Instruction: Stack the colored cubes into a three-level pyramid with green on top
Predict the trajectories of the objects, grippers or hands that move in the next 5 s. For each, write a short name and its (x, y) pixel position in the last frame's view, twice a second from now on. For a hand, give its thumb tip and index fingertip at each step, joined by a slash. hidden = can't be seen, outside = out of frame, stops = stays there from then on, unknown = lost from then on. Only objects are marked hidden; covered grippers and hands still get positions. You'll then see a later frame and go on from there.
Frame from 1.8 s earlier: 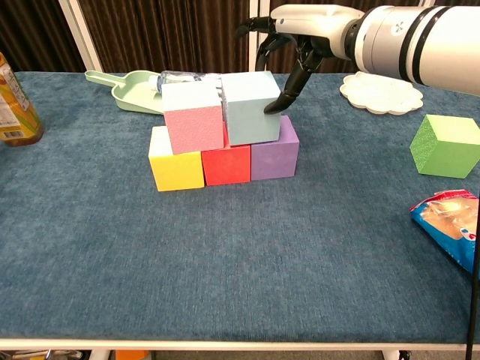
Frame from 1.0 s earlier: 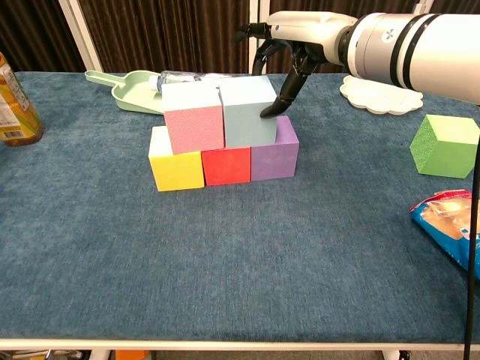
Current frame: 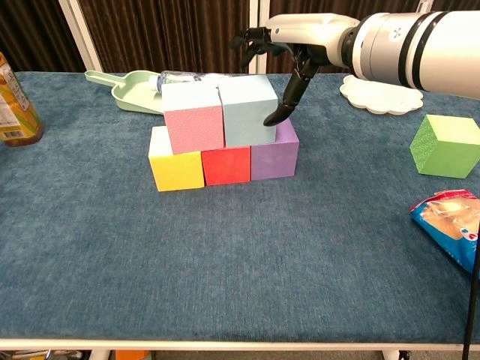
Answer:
right robot hand: (265, 123)/(242, 65) (232, 119)/(210, 60) (205, 117)/(188, 62) (197, 116)/(184, 69) (188, 119)/(183, 86) (185, 115)/(182, 83) (187, 117)/(185, 85) (189, 114)/(187, 83) (192, 117)/(189, 85) (193, 119)/(190, 86) (196, 124)/(180, 67)

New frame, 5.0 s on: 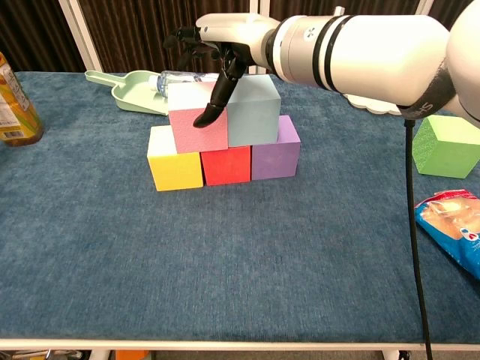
right robot hand: (196, 124)/(180, 67) (233, 70)/(221, 0) (266, 100)/(246, 52) (259, 115)/(245, 78) (258, 111)/(251, 78) (261, 113)/(252, 80) (257, 114)/(247, 81) (256, 114)/(247, 81) (255, 113)/(246, 80) (254, 115)/(245, 82) (258, 118)/(238, 75)

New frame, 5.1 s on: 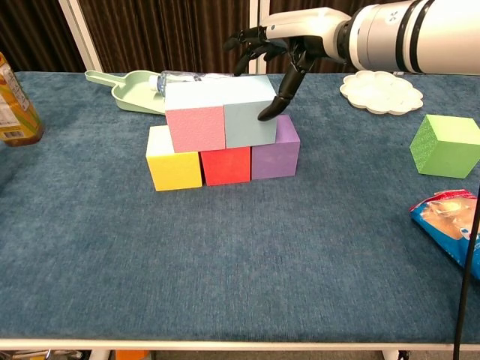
right robot hand: (259, 119)/(236, 74) (298, 102)/(274, 47) (332, 104)/(314, 52) (316, 127)/(301, 70) (295, 129)/(281, 72) (293, 132)/(272, 76) (291, 133)/(270, 76) (297, 120)/(278, 61) (317, 88)/(301, 25) (393, 69)/(374, 12) (462, 136)/(429, 67)
left robot hand: outside (12, 148)/(16, 76) (23, 146)/(25, 74) (7, 138)/(4, 65) outside outside outside outside (1, 137)/(1, 54) (3, 142)/(3, 64) (7, 146)/(7, 73)

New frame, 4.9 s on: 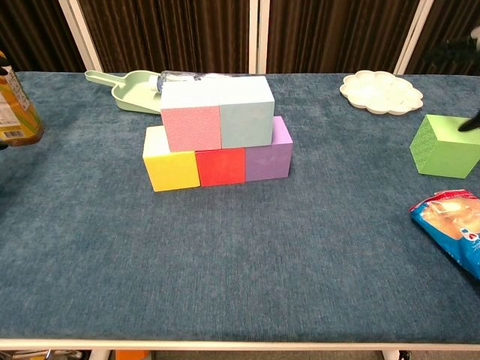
green cube: (447, 146) (447, 146) (449, 142) (436, 96) (365, 30) (276, 25) (241, 38) (226, 47) (215, 53) (212, 57) (213, 58)
right robot hand: (460, 130)/(426, 59) (471, 162)/(443, 98) (458, 152)/(445, 107) (438, 102)/(435, 63) (368, 31)/(367, 0) (276, 21)/(276, 0) (238, 35)/(240, 3) (221, 45)/(224, 9) (211, 52)/(213, 16) (206, 56)/(209, 20) (207, 59)/(209, 21)
left robot hand: (7, 146)/(7, 73) (7, 146)/(7, 73) (8, 149)/(9, 75) (7, 151)/(9, 78) outside outside (0, 180)/(16, 92) (0, 189)/(23, 104) (0, 193)/(27, 106) (0, 195)/(25, 107) (0, 198)/(27, 110)

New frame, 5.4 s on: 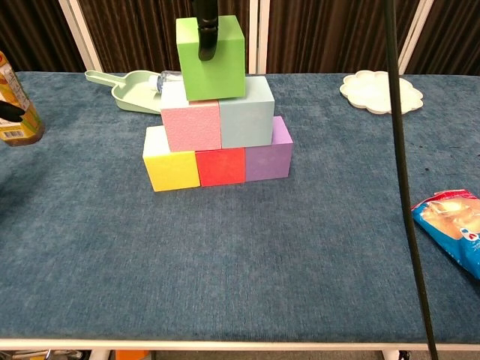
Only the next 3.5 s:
right robot hand: (205, 58)/(208, 20) (205, 61)/(209, 23) (206, 64)/(209, 26) (206, 68)/(206, 26) (207, 77)/(194, 16) (211, 69)/(193, 8) outside outside
left robot hand: (0, 200)/(23, 113) (0, 203)/(21, 117) (0, 206)/(21, 121) (0, 205)/(19, 121) (0, 197)/(18, 111) (0, 187)/(14, 100) outside outside

